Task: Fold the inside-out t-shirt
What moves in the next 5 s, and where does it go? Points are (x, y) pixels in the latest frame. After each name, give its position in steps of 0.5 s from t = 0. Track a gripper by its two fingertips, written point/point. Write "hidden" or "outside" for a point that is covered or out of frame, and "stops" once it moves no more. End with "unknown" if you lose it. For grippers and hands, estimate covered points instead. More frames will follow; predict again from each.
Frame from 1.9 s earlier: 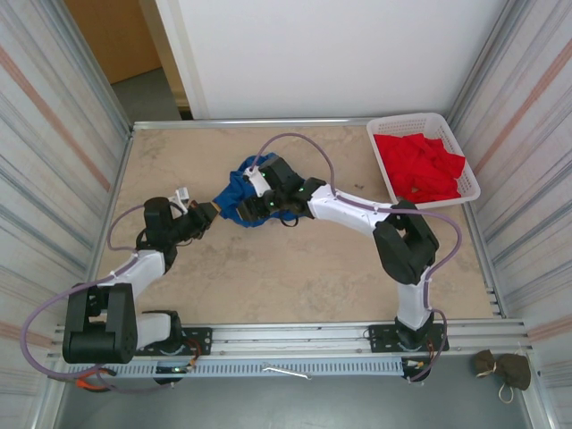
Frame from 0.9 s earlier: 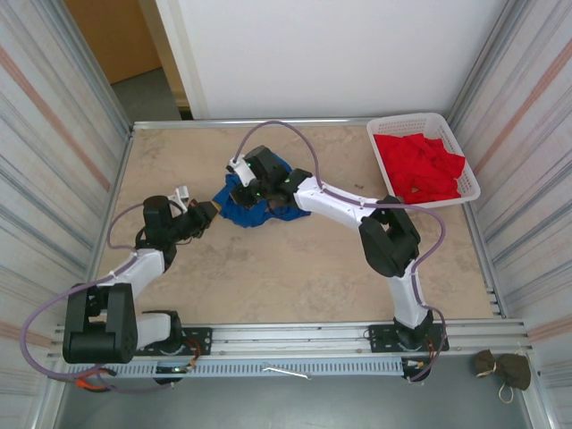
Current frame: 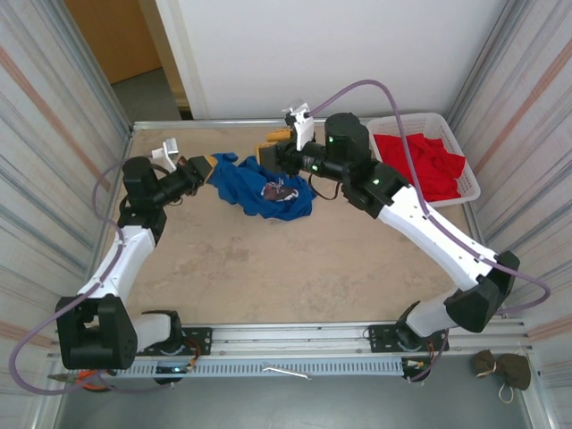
blue t-shirt: (262, 188) (265, 186) (258, 174) (290, 152) (306, 142) (297, 149) (293, 156) (297, 162) (289, 137) (287, 177) (287, 222)
robot's left gripper: (217, 162)/(217, 162) (232, 155)/(232, 155) (244, 128)/(247, 123) (232, 195)/(243, 182) (280, 210)/(297, 203) (278, 201)/(295, 195) (290, 193)/(293, 192) (217, 159)/(217, 159) (201, 92)/(201, 92) (250, 256)/(258, 253) (230, 203)/(248, 193)
robot's right gripper: (257, 147)/(268, 138) (249, 181)/(265, 169) (250, 130)/(251, 129) (295, 81)/(296, 81) (289, 101)/(290, 101) (284, 105)/(284, 105) (285, 108)/(286, 107) (355, 110)/(356, 110) (350, 99)/(350, 100) (359, 209)/(375, 217) (329, 180)/(347, 184)

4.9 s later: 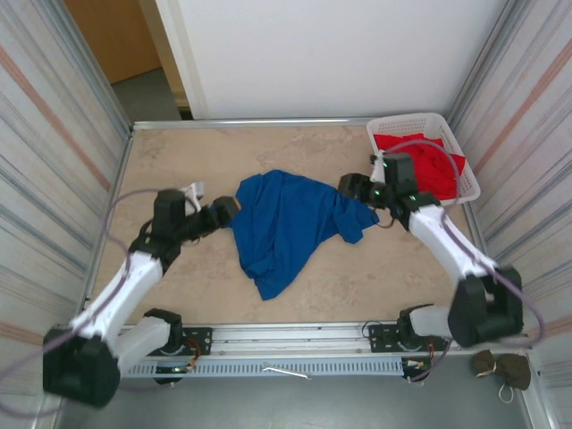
blue t-shirt: (287, 222) (287, 222) (287, 223) (297, 222) (299, 225) (293, 230) (293, 230) (293, 224) stops
robot's left gripper: (223, 217)/(239, 206) (269, 168)/(292, 167) (272, 184)/(272, 184) (280, 145)/(280, 145) (252, 251)/(271, 253) (267, 205)/(289, 207) (270, 211)/(271, 211) (245, 205)/(246, 205) (233, 210)/(247, 204) (264, 220)/(279, 219) (269, 206)/(271, 206)
robot's right gripper: (340, 185)/(358, 190) (311, 190)/(328, 193) (321, 211)/(321, 211) (333, 189)/(334, 189) (354, 217)/(369, 224) (305, 215)/(321, 218) (280, 223)/(296, 223) (307, 208)/(307, 208) (319, 203)/(319, 203) (319, 202)/(319, 202) (318, 197)/(319, 197)

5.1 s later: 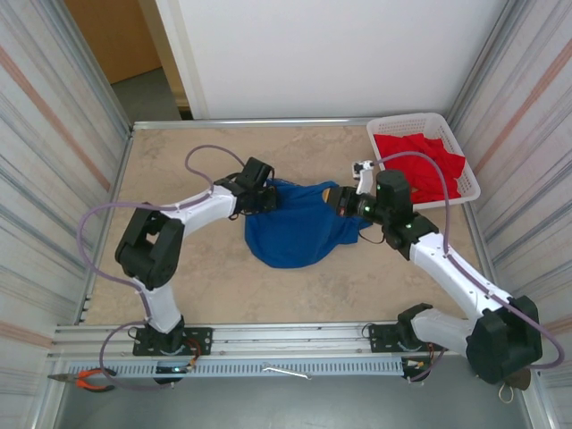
robot's left gripper: (272, 204)/(272, 204) (282, 190)/(282, 190) (285, 190)/(285, 190) (284, 188)/(284, 188) (262, 184)/(270, 181) (286, 191)/(301, 195) (291, 192)/(310, 203) (297, 187)/(318, 203) (303, 183)/(303, 183) (287, 183)/(287, 183) (287, 187)/(287, 187)
robot's right gripper: (325, 192)/(326, 192) (326, 211)/(339, 217) (303, 196)/(319, 191) (301, 188)/(301, 188) (332, 175)/(332, 175) (330, 185)/(330, 185) (331, 185)/(331, 185) (330, 186)/(330, 186) (337, 188)/(337, 188) (326, 214)/(341, 217) (302, 194)/(326, 194)

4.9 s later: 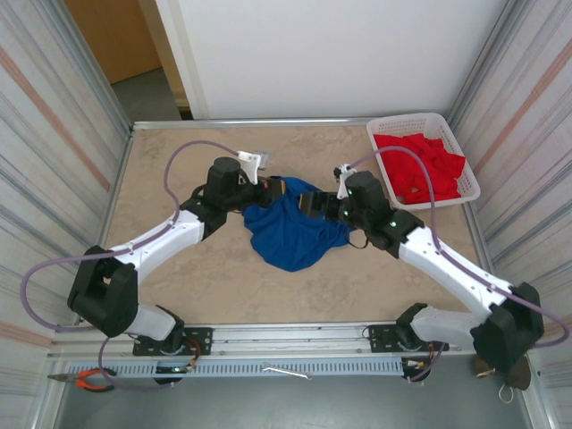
robot's left gripper: (285, 186)/(285, 186) (282, 186)/(282, 186) (258, 185)/(273, 185) (286, 194)/(304, 206) (286, 184)/(305, 195) (297, 186)/(298, 186) (287, 181)/(288, 181) (285, 184)/(285, 184) (288, 181)/(288, 181) (263, 179)/(266, 178) (258, 186)/(270, 185)
robot's right gripper: (304, 199)/(330, 199) (318, 194)/(318, 194) (315, 179)/(315, 179) (314, 185)/(314, 185) (316, 190)/(316, 190) (328, 190)/(328, 190) (320, 189)/(331, 191) (295, 197)/(298, 197) (290, 191)/(304, 193) (296, 177)/(296, 177) (295, 176)/(295, 176)

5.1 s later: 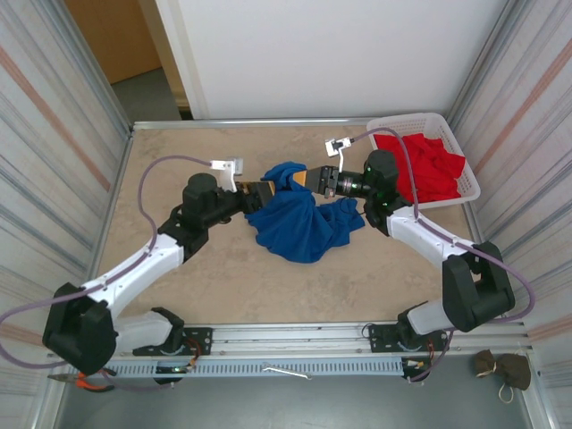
robot's left gripper: (261, 184)/(273, 185) (271, 180)/(284, 185) (279, 171)/(290, 175) (280, 146)/(280, 146) (282, 136)/(282, 136) (283, 141)/(283, 141) (283, 150)/(284, 149) (261, 172)/(271, 167) (273, 169)/(288, 167) (277, 173)/(277, 173) (275, 152)/(276, 152)
robot's right gripper: (295, 175)/(295, 175) (296, 174)/(296, 174) (296, 174)/(296, 174) (306, 163)/(311, 166) (301, 173)/(312, 173) (287, 160)/(292, 160) (299, 175)/(299, 175) (303, 173)/(303, 173) (303, 175)/(303, 175) (303, 176)/(303, 176) (314, 179)/(325, 182)

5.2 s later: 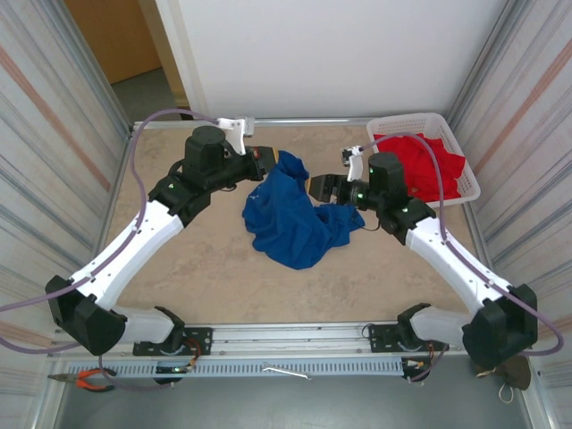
blue t-shirt: (294, 215) (294, 214) (296, 206) (303, 203) (328, 204) (348, 204) (342, 186) (328, 143) (321, 163) (291, 199) (286, 202)
robot's left gripper: (277, 154)/(277, 154) (279, 155)/(279, 155) (249, 144)/(250, 144) (279, 141)/(280, 141) (250, 183)/(266, 178) (269, 204)/(287, 200) (293, 200)/(293, 200) (242, 94)/(242, 94) (222, 118)/(222, 118) (234, 138)/(237, 137) (211, 156)/(230, 148)
robot's right gripper: (307, 183)/(322, 183) (296, 170)/(314, 170) (327, 142)/(327, 142) (343, 149)/(343, 149) (416, 142)/(416, 142) (415, 142)/(415, 142) (419, 119)/(419, 119) (457, 68)/(457, 68) (456, 68)/(456, 68) (378, 97)/(380, 100) (348, 143)/(363, 152)

